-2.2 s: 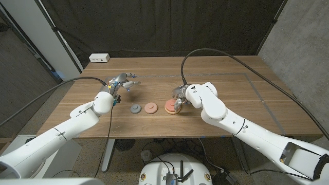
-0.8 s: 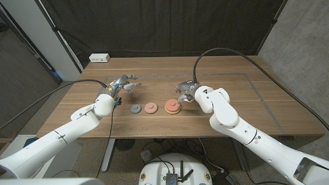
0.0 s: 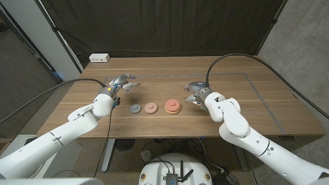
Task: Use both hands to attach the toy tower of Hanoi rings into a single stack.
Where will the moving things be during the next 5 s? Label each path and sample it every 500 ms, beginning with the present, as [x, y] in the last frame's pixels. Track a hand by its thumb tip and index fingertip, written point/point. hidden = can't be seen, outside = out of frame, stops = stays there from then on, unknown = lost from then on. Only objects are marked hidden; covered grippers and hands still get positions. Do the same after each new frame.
left robot hand: [140, 84]/[134, 78] [141, 84]/[135, 77] [142, 85]/[136, 78] [142, 85]/[138, 77] [141, 86]/[139, 77] [141, 86]/[139, 78] [141, 87]/[140, 78] [142, 89]/[143, 79] [144, 93]/[145, 82] [145, 96]/[147, 84] [146, 100]/[148, 88]
right robot hand: [186, 101]/[184, 89] [192, 100]/[190, 88] [197, 101]/[196, 88] [199, 102]/[199, 89] stops

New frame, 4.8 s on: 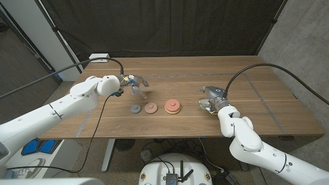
left robot hand: [146, 98]/[148, 86] [147, 102]/[149, 90] [148, 105]/[151, 92] [147, 107]/[152, 94] [147, 109]/[153, 96] [147, 110]/[154, 98] [148, 112]/[154, 99] [149, 114]/[155, 101] stops

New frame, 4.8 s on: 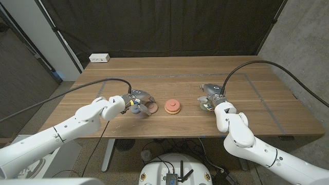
light pink ring: [151, 108] [151, 108] [151, 108] [151, 106] [151, 103] [151, 100] [154, 99] [158, 98] [162, 98] [167, 98] [169, 100]
left robot hand: [151, 115]/[154, 102] [150, 115]/[153, 102] [150, 115]/[153, 102] [150, 112]/[153, 100] [150, 109]/[153, 97] [150, 107]/[154, 94] [153, 105]/[157, 93] [157, 104]/[161, 92] [161, 104]/[165, 92] [165, 104]/[169, 92] [167, 106]/[172, 94]
right robot hand: [198, 99]/[200, 87] [197, 99]/[199, 87] [198, 98]/[199, 87] [198, 98]/[200, 87] [199, 97]/[201, 87] [199, 97]/[202, 86] [200, 97]/[203, 87] [202, 98]/[204, 87] [203, 99]/[206, 87] stops

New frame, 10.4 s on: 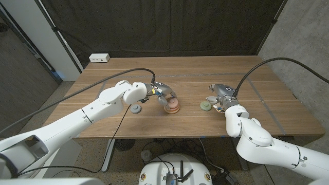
left robot hand: [169, 108]/[176, 98] [168, 108]/[176, 97] [167, 108]/[174, 96] [164, 107]/[170, 94] [161, 104]/[164, 91] [157, 101]/[158, 89] [151, 99]/[151, 87] [145, 97]/[145, 86] [143, 99]/[142, 88] stops

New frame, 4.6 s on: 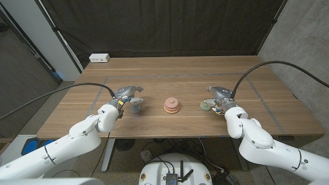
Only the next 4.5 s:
right robot hand: [204, 101]/[206, 89] [202, 103]/[206, 91] [202, 105]/[206, 92] [204, 106]/[207, 93] [205, 106]/[208, 95] [204, 107]/[208, 96] [204, 108]/[208, 98] stops

